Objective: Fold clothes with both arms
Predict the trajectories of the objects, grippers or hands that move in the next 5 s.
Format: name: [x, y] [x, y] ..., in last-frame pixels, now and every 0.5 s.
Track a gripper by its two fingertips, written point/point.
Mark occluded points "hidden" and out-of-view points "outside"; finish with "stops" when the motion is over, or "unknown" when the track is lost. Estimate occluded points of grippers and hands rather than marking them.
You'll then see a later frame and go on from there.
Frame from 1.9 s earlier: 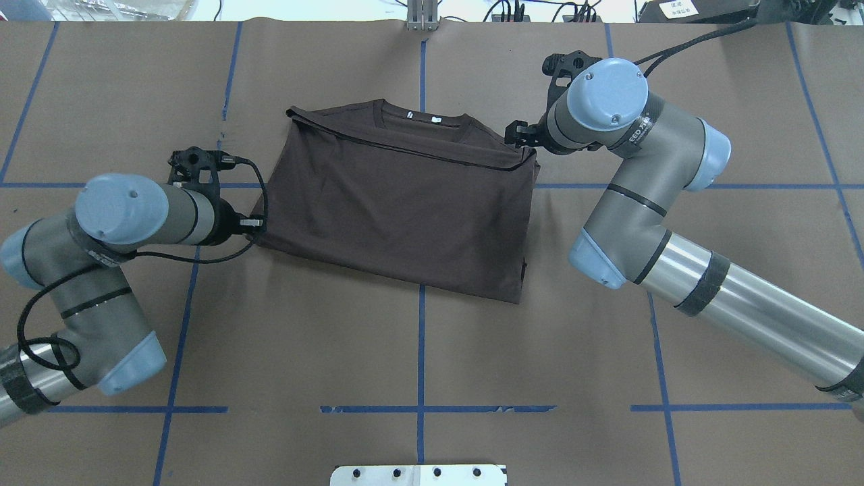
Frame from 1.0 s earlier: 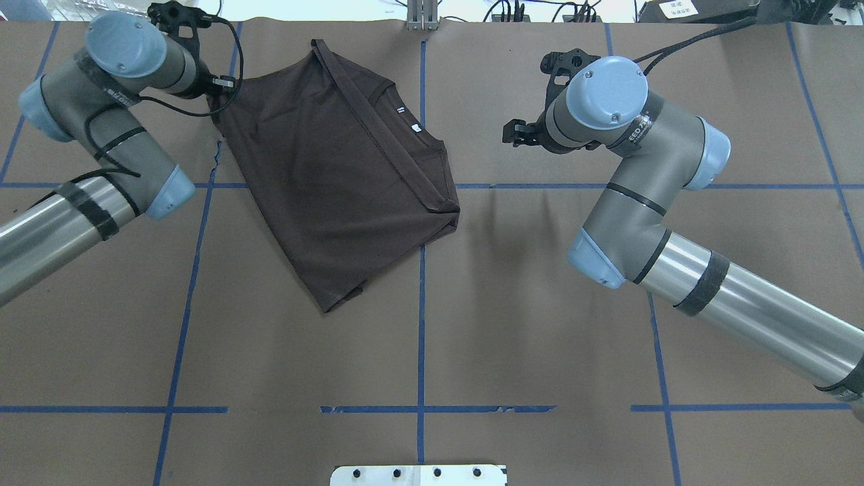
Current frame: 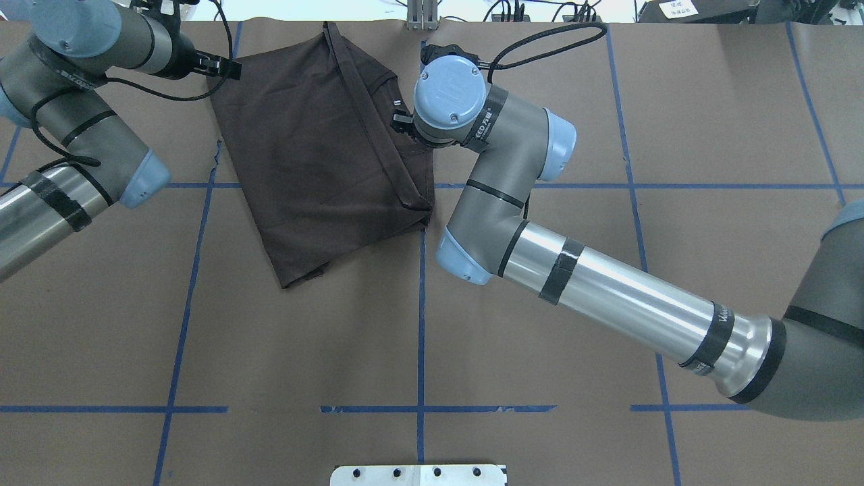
dark brown T-shirt: [321, 153] [321, 153] [321, 153] [321, 153] [323, 155] [348, 177] [391, 214] [417, 240] [426, 249] stops
robot's left gripper: [193, 63]/[239, 74] [194, 65]/[240, 75] [193, 66]/[239, 76] [193, 67]/[239, 77] [195, 68]/[240, 79] [199, 69]/[244, 79] [200, 69]/[245, 80] [205, 72]/[249, 82] [209, 93]/[253, 100] [190, 128]/[236, 135] [194, 146]/[239, 152]
robot's right gripper: [413, 133]/[452, 141] [407, 149]/[434, 154] [414, 158]/[439, 162] [419, 163]/[435, 165] [422, 167]/[423, 167] [446, 207]/[447, 207] [487, 274]/[488, 274] [522, 306]/[523, 306] [508, 312]/[529, 309] [474, 342]/[522, 327] [475, 344]/[499, 333]

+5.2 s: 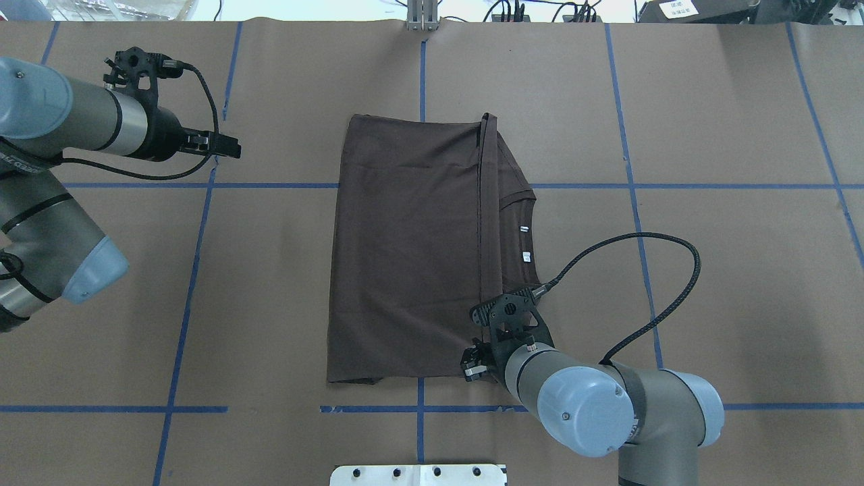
robot's left gripper: [194, 147]/[240, 153] [195, 149]/[241, 154] [197, 152]/[243, 157] [198, 154]/[244, 159] [199, 155]/[245, 160] [200, 156]/[246, 161] [201, 155]/[247, 160] [204, 157]/[250, 162] [209, 159]/[254, 164] [267, 225]/[313, 218] [321, 321]/[349, 309]
robot's right gripper: [479, 341]/[497, 333] [484, 343]/[502, 334] [488, 350]/[506, 342] [484, 356]/[502, 347] [486, 357]/[503, 349] [497, 351]/[499, 350] [518, 351]/[519, 351] [527, 368]/[528, 368] [505, 371]/[527, 369] [485, 344]/[534, 347] [494, 312]/[543, 325]

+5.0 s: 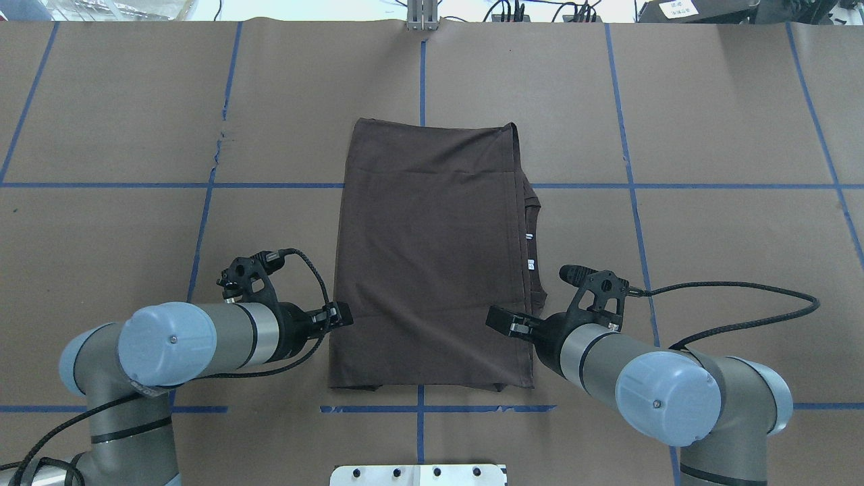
robot's left gripper: [322, 326]/[350, 314] [329, 362]/[358, 350] [326, 375]/[355, 364] [327, 385]/[357, 374] [331, 386]/[355, 376] [344, 381]/[346, 381] stops
robot's right gripper: [495, 312]/[543, 325] [495, 311]/[543, 324] [496, 311]/[544, 324] [497, 312]/[545, 324] [497, 312]/[545, 324] [497, 313]/[545, 326] [483, 318]/[530, 337] [478, 339]/[523, 358] [479, 358]/[522, 376] [482, 363]/[525, 382] [483, 363]/[526, 382]

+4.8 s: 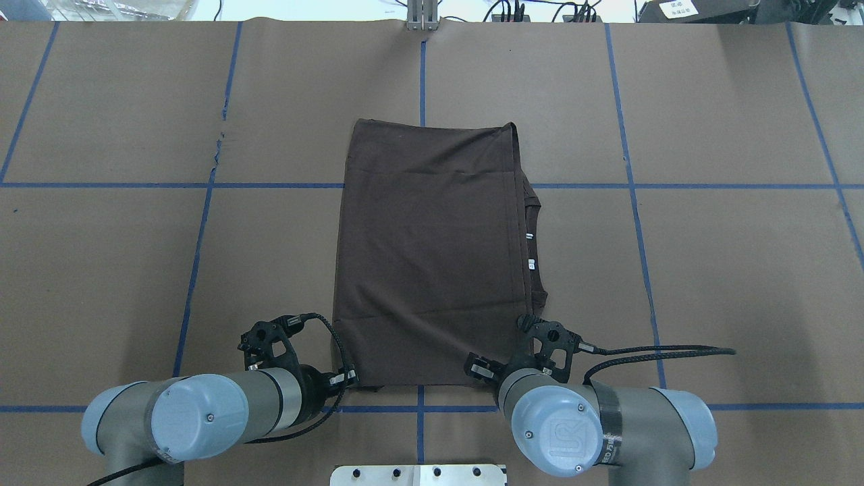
dark brown T-shirt: [435, 258] [435, 258] [435, 258] [435, 258] [435, 258] [429, 270] [423, 277] [417, 283] [416, 276] [415, 271] [414, 266]
robot's left gripper: [348, 381]/[350, 380] [348, 381]/[350, 380] [348, 381]/[349, 380] [348, 381]/[349, 380] [349, 381]/[351, 380] [347, 387]/[349, 386] [312, 414]/[315, 413] [312, 348]/[314, 347] [311, 274]/[314, 274] [319, 233]/[321, 232] [318, 215]/[319, 214]
robot's right gripper: [483, 363]/[526, 382] [485, 364]/[527, 382] [486, 366]/[524, 383] [493, 370]/[501, 375] [492, 366]/[495, 368] [485, 357]/[488, 359] [503, 377]/[507, 379] [487, 322]/[490, 324] [468, 253]/[471, 255] [467, 227]/[470, 229] [471, 216]/[474, 218]

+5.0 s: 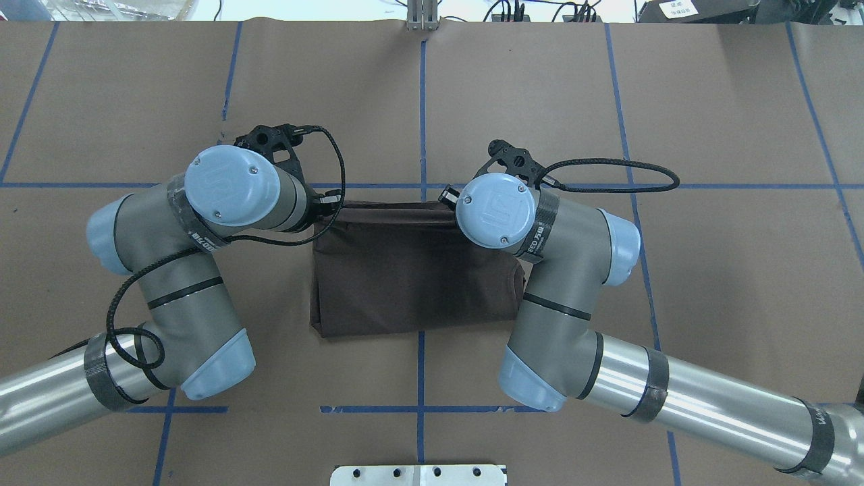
robot's left gripper: [318, 214]/[319, 214] [309, 216]/[327, 213] [288, 208]/[338, 206] [286, 208]/[336, 207] [285, 208]/[336, 207] [285, 209]/[336, 207] [287, 214]/[337, 212] [297, 226]/[345, 223] [286, 218]/[334, 214] [262, 184]/[309, 182] [253, 159]/[304, 159]
robot's right gripper: [472, 216]/[475, 218] [461, 210]/[479, 217] [420, 220]/[468, 232] [420, 247]/[468, 245] [429, 243]/[477, 239] [443, 194]/[490, 191] [453, 143]/[500, 145] [457, 138]/[506, 140] [462, 141]/[511, 142] [467, 143]/[516, 144] [485, 155]/[535, 156]

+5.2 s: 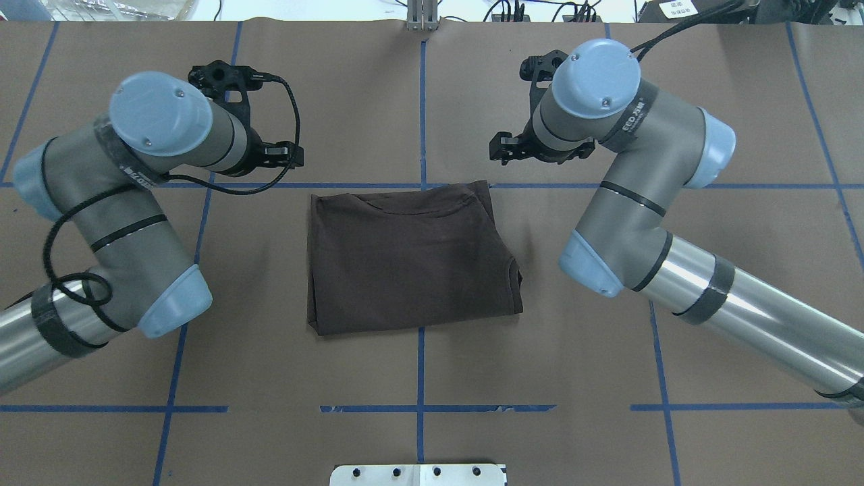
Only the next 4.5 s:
robot's left gripper: [238, 162]/[292, 162] [156, 160]/[218, 170] outside/[64, 164] outside outside outside outside outside stops
robot's right gripper: [506, 159]/[557, 158] [624, 151]/[677, 140] [803, 176]/[855, 157] outside outside stops

